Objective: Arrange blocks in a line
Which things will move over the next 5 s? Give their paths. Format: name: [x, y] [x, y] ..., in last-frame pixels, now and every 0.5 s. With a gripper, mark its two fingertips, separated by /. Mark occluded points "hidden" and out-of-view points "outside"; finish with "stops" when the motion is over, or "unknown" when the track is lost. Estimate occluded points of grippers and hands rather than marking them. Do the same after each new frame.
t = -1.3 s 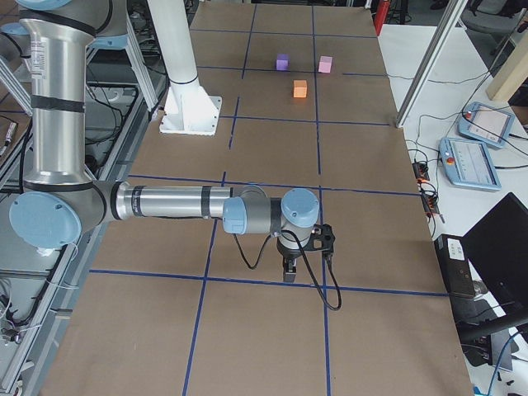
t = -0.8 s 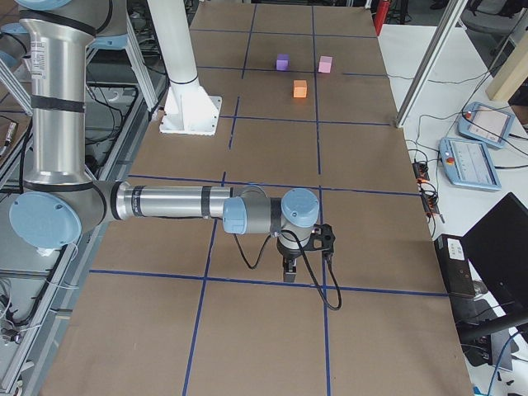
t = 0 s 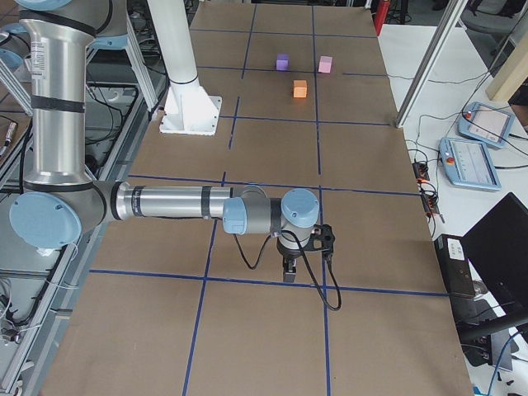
orange block: [300, 89] [300, 89] [300, 89] [300, 89] [300, 89] [300, 89] [300, 87] [301, 83] [301, 79] [303, 70] [305, 59]
robot's left gripper: [319, 0]/[316, 8] [307, 32]/[306, 41] [303, 55]/[304, 64] [298, 71]/[299, 81] [298, 77]/[300, 87] [294, 83]/[296, 93] [294, 86]/[296, 96] [296, 87]/[298, 96] [299, 82]/[300, 88] [300, 69]/[300, 75] [305, 57]/[304, 63]

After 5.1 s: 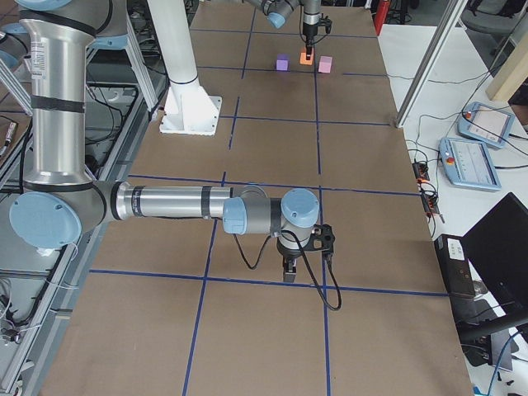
robot's left gripper: [304, 57]/[304, 62] [301, 59]/[302, 64] [301, 60]/[302, 65] [302, 61]/[302, 66] [302, 61]/[302, 66] [302, 60]/[302, 65] [303, 56]/[303, 65] [310, 48]/[310, 56] [319, 30]/[318, 38] [318, 5]/[315, 14] outside

